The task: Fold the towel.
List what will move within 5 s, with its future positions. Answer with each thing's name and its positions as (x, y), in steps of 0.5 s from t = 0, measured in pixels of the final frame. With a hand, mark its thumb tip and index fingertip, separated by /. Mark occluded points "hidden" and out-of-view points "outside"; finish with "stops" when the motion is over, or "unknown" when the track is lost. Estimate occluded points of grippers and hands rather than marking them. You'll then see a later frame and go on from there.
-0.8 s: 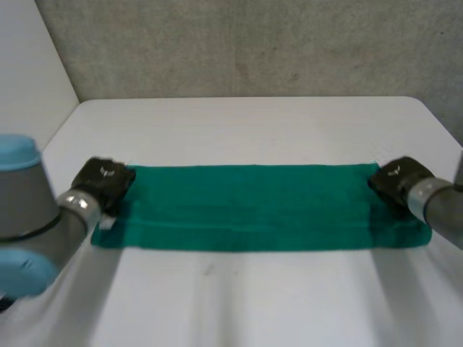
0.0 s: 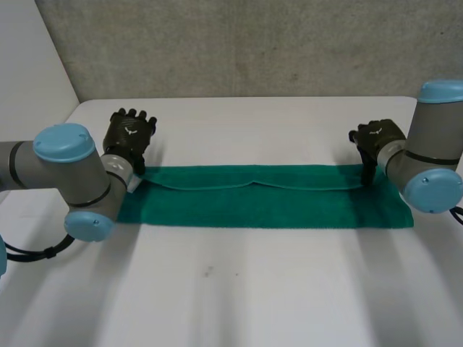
green towel: (262, 197) (262, 196) (261, 194) (260, 194) (260, 194) (261, 194) (275, 196) (297, 201) (271, 202) (258, 205) (245, 213)
left hand: (141, 172)/(153, 120) (149, 166)/(161, 118) (141, 183)/(151, 129) (135, 197)/(144, 138) (134, 205)/(141, 145) (135, 209)/(140, 147) (134, 209)/(139, 147) (140, 206)/(146, 142) (176, 194)/(186, 128) (198, 208)/(207, 146) (179, 232)/(183, 171)
right hand: (366, 184)/(352, 137) (367, 168)/(354, 124) (388, 206)/(373, 162) (422, 217)/(409, 181) (430, 216)/(418, 187) (404, 222)/(391, 195) (405, 195)/(393, 177) (387, 160)/(374, 136) (328, 193)/(308, 150) (312, 215)/(293, 172) (290, 232)/(269, 204)

